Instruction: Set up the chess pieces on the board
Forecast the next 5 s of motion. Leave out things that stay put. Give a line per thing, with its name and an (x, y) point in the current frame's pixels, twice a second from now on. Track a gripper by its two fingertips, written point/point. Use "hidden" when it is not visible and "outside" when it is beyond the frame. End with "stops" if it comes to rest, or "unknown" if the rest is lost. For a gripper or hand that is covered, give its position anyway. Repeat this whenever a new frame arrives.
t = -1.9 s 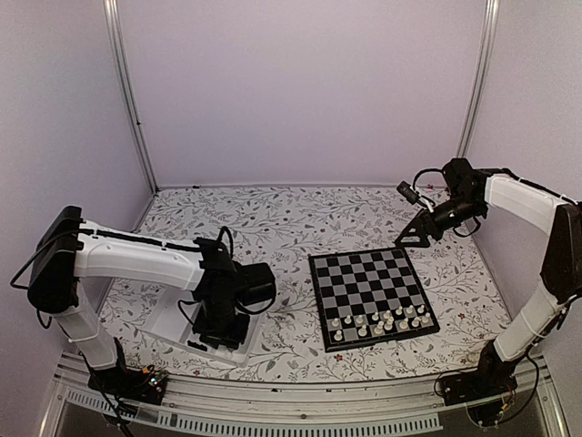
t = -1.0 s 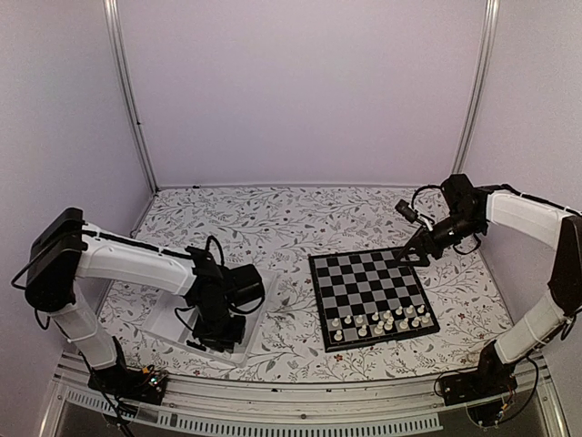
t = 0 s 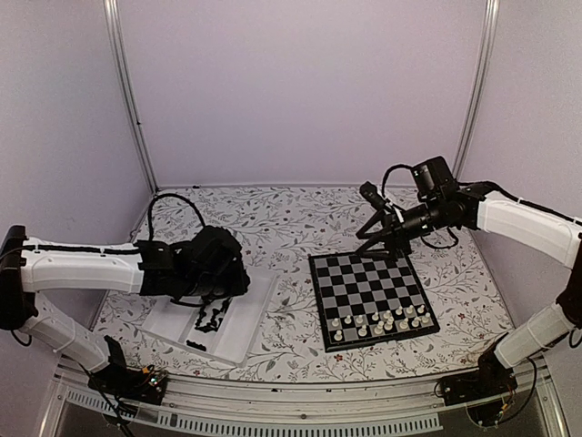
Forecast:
robot's left gripper: (241, 282)/(247, 281) (248, 260)/(252, 256) (257, 254)/(260, 250) (255, 255)/(258, 250) (259, 254)/(262, 250) (258, 258)/(268, 246) (202, 210)/(240, 207) (211, 221)/(241, 226) (218, 232)/(247, 238) (229, 251)/(257, 259) (234, 253)/(262, 262)
robot's right gripper: (357, 254)/(358, 237) (290, 267)/(293, 248) (264, 254)/(270, 239) (259, 260)/(265, 248) (260, 262)/(264, 254) (269, 264)/(270, 262) (321, 282)/(320, 280) (383, 289)/(382, 287) (387, 300)/(384, 292) (386, 301)/(384, 291) (394, 298)/(393, 288)

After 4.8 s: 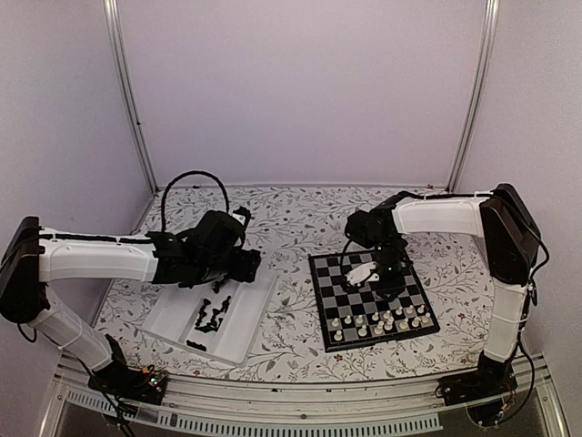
white chess piece: hidden hidden (378, 295) (377, 295) (371, 286) (349, 264) (338, 269) hidden hidden (338, 241) (344, 243)
robot's left gripper: (233, 253)/(260, 261) (240, 251)/(268, 260) (245, 254)/(272, 264) (250, 257)/(277, 268) (267, 258)/(293, 268) (310, 262)/(325, 268) (332, 278)/(339, 280) (336, 276)/(338, 277) (336, 276)/(338, 276) (326, 254)/(328, 255) (338, 239)/(341, 241)
robot's right gripper: (392, 300)/(390, 289) (391, 302)/(391, 291) (385, 301)/(385, 291) (382, 300)/(382, 290) (382, 297)/(382, 292) (353, 266)/(353, 262) (342, 276)/(342, 272) (342, 279)/(342, 276) (343, 281)/(343, 272) (359, 233)/(358, 234) (357, 233)/(351, 246)

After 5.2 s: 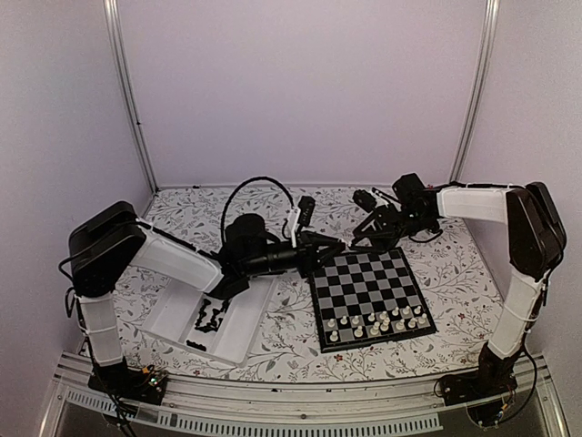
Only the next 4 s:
white chess piece: (347, 245) (353, 246) (351, 263) (350, 281) (350, 325) (351, 332) stops
robot's left gripper: (342, 244)/(344, 247) (348, 246)/(351, 249) (337, 252)/(347, 264) (282, 230)/(299, 240) (258, 236)/(277, 242) (253, 239)/(273, 244) (253, 239)/(273, 244) (255, 242)/(274, 247) (255, 242)/(275, 248)
robot's right gripper: (355, 234)/(350, 248) (352, 242)/(351, 247) (348, 233)/(348, 234) (352, 276)/(353, 274) (352, 325)/(352, 323) (352, 332)/(352, 329) (348, 333)/(348, 330) (345, 335)/(345, 329) (338, 315)/(337, 301)

